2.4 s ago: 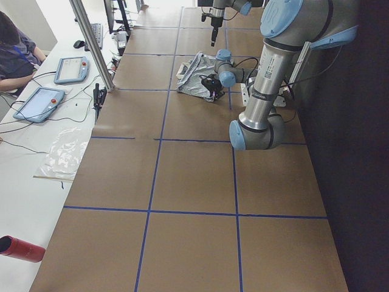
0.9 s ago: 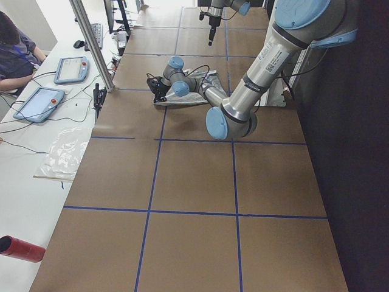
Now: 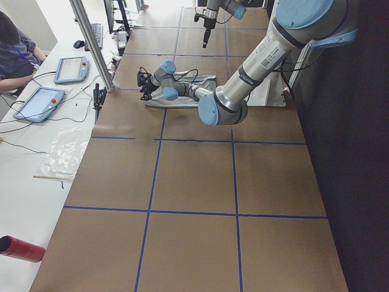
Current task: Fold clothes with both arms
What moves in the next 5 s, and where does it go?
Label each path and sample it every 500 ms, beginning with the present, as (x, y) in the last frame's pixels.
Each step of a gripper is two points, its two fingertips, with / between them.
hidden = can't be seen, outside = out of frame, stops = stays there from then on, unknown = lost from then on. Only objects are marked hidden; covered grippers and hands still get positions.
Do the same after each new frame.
robot's left gripper: (142, 99)/(142, 94) (145, 96)/(144, 84) (161, 91)/(161, 79) (170, 88)/(171, 75) (171, 88)/(171, 75) stops
robot's right gripper: (205, 48)/(206, 45) (198, 56)/(199, 51) (193, 65)/(193, 57) (201, 74)/(199, 65) (209, 79)/(206, 69) (211, 80)/(208, 71) (210, 79)/(207, 69) (210, 75)/(207, 66) (207, 68)/(205, 59) (198, 70)/(195, 60) (196, 78)/(193, 68)

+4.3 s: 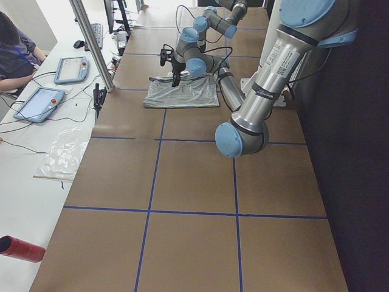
striped shirt: (182, 91) (182, 91) (182, 91) (182, 90) (182, 87) (182, 83) stops
robot's right gripper: (202, 66)/(200, 57) (196, 76)/(193, 66) (197, 79)/(194, 69) (197, 78)/(194, 68) (194, 72)/(191, 62) (189, 63)/(185, 53) (177, 57)/(173, 48) (169, 61)/(165, 52) (174, 71)/(168, 62) stops

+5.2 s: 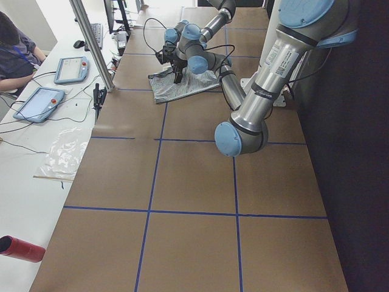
robot's left gripper: (176, 83)/(176, 70) (177, 81)/(177, 68) (179, 80)/(178, 67) (201, 81)/(197, 68) (210, 85)/(205, 75) (213, 86)/(209, 75) (219, 88)/(215, 78) (220, 89)/(216, 79) (220, 88)/(216, 80) (219, 86)/(217, 82) (218, 84)/(218, 83)
robot's right gripper: (175, 72)/(169, 63) (170, 64)/(164, 55) (160, 56)/(154, 47) (162, 53)/(156, 45) (165, 49)/(159, 42) stops

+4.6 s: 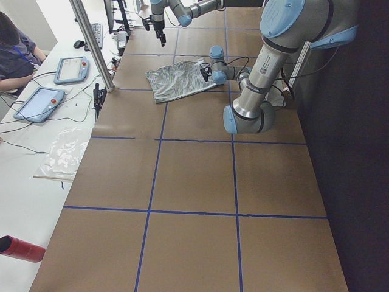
robot's left gripper: (219, 86)/(217, 82) (218, 84)/(218, 83) (217, 86)/(217, 86) (216, 89)/(216, 89) (217, 89)/(217, 89) (215, 92)/(215, 92) stops
robot's right gripper: (164, 47)/(159, 39) (164, 47)/(159, 39) (164, 47)/(160, 39) (165, 48)/(161, 40) (170, 51)/(168, 44) (179, 58)/(181, 51) (194, 67)/(199, 60) (203, 75)/(210, 69) (207, 79)/(215, 72) stops

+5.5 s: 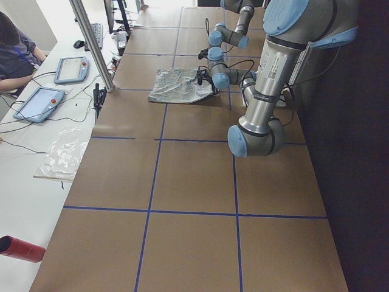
striped shirt: (181, 86) (181, 86) (181, 86) (181, 86) (181, 86) (182, 85) (185, 86) (189, 87) (190, 88) (187, 89) (185, 89)
robot's left gripper: (215, 94)/(215, 94) (215, 94)/(215, 94) (215, 94)/(215, 94) (215, 94)/(215, 94) (215, 94)/(215, 94) (215, 92)/(215, 92) (224, 87)/(224, 86) (231, 86)/(231, 86) (218, 83)/(218, 83) (205, 87)/(205, 87) (187, 89)/(187, 89)
robot's right gripper: (209, 81)/(216, 74) (210, 81)/(216, 75) (210, 81)/(215, 76) (210, 80)/(213, 77) (210, 79)/(211, 78) (211, 78)/(211, 78) (215, 74)/(215, 74) (221, 72)/(221, 71) (210, 68)/(210, 68) (199, 71)/(199, 71) (185, 73)/(186, 72)

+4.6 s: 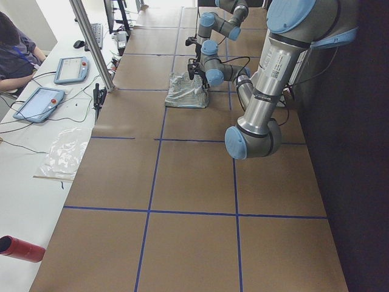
robot's left gripper: (204, 88)/(204, 87) (179, 90)/(179, 90) (151, 103)/(149, 94) (162, 106)/(159, 92) (168, 107)/(166, 93) (167, 110)/(166, 97) (166, 110)/(165, 97) (166, 111)/(165, 97) (166, 110)/(165, 97) (163, 111)/(162, 97) (147, 117)/(149, 104)
robot's right gripper: (198, 72)/(198, 72) (180, 73)/(180, 73) (159, 71)/(164, 66) (160, 66)/(166, 60) (172, 68)/(175, 60) (186, 87)/(187, 77) (184, 96)/(185, 85) (181, 95)/(181, 84) (167, 90)/(167, 80) (154, 82)/(154, 72) (151, 60)/(150, 51)

